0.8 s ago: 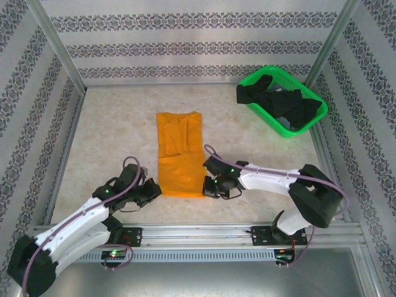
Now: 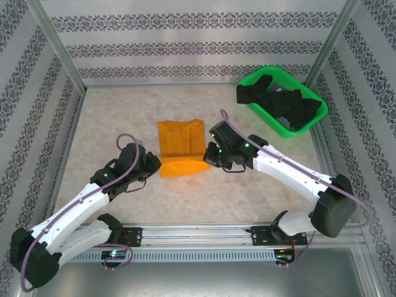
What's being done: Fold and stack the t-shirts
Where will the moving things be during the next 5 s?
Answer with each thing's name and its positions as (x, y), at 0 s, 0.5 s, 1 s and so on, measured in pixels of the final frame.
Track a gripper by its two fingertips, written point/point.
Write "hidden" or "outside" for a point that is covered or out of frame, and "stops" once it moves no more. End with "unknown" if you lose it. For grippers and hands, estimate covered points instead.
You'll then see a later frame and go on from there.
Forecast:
orange t-shirt: (183, 148) (183, 144) (182, 140) (182, 136) (182, 134) (182, 133) (178, 128) (147, 117) (117, 108) stops
robot's left gripper: (161, 163)/(161, 162) (161, 136)/(161, 136) (161, 126)/(161, 126) (161, 119)/(165, 115) (163, 139)/(170, 131) (175, 160)/(180, 150) (182, 145)/(182, 145) (136, 132)/(136, 132) (109, 120)/(109, 120) (110, 124)/(116, 107) (106, 151)/(127, 140)
robot's right gripper: (205, 160)/(205, 160) (202, 135)/(202, 135) (199, 124)/(199, 125) (199, 116)/(203, 118) (209, 110)/(218, 116) (218, 143)/(226, 150) (222, 151)/(229, 157) (226, 151)/(233, 157) (224, 151)/(231, 157) (241, 139)/(255, 151) (266, 143)/(288, 150)

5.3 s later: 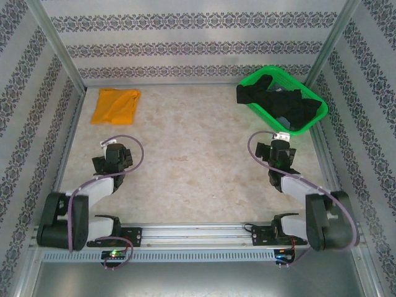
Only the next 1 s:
robot's left gripper: (103, 157)/(124, 152) (114, 147)/(135, 145) (112, 143)/(134, 140)
robot's right gripper: (262, 144)/(284, 147) (261, 139)/(282, 141) (256, 136)/(277, 136)

